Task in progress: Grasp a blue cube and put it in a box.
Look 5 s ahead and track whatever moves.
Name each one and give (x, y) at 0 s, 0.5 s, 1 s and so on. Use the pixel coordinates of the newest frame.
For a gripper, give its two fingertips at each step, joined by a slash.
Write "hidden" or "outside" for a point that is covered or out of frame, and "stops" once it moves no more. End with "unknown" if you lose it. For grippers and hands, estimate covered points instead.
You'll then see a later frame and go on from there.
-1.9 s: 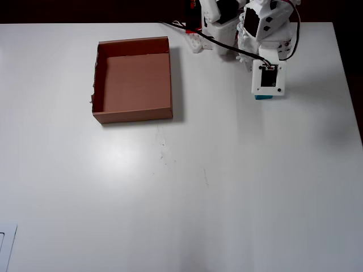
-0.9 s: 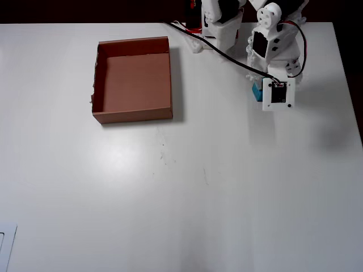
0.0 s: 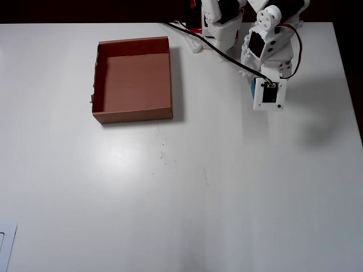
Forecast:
blue cube: (262, 90) (262, 89) (263, 89) (261, 89) hidden hidden (207, 93) (171, 82) (159, 81) (146, 79) (141, 78)
white robot gripper: (275, 92)/(254, 83) (274, 94)/(253, 85) (274, 95)/(252, 86) (272, 95)/(253, 86) (267, 95)/(250, 86) (252, 98)/(234, 88) (219, 99)/(201, 86) (178, 90)/(167, 74) (163, 90)/(155, 73) (148, 89)/(143, 73) (142, 90)/(138, 70)

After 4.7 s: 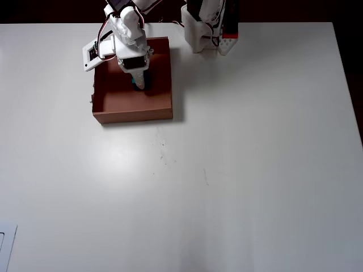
white robot gripper: (142, 89)/(138, 73) (142, 90)/(138, 69) (141, 94)/(135, 68) (152, 92)/(139, 66) (181, 78)/(159, 57) (189, 71)/(168, 55) (191, 66)/(174, 53) (195, 64)/(179, 52) (194, 66)/(178, 55) (190, 73)/(176, 62) (187, 79)/(173, 68)

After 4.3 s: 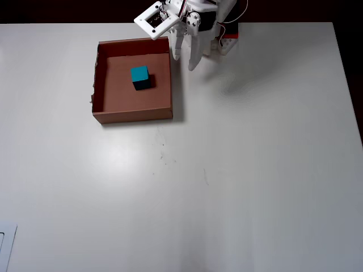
white robot gripper: (191, 70)/(176, 60) (188, 77)/(174, 66) (185, 83)/(172, 72) (183, 88)/(170, 76) (181, 91)/(167, 78) (182, 93)/(167, 78) stops

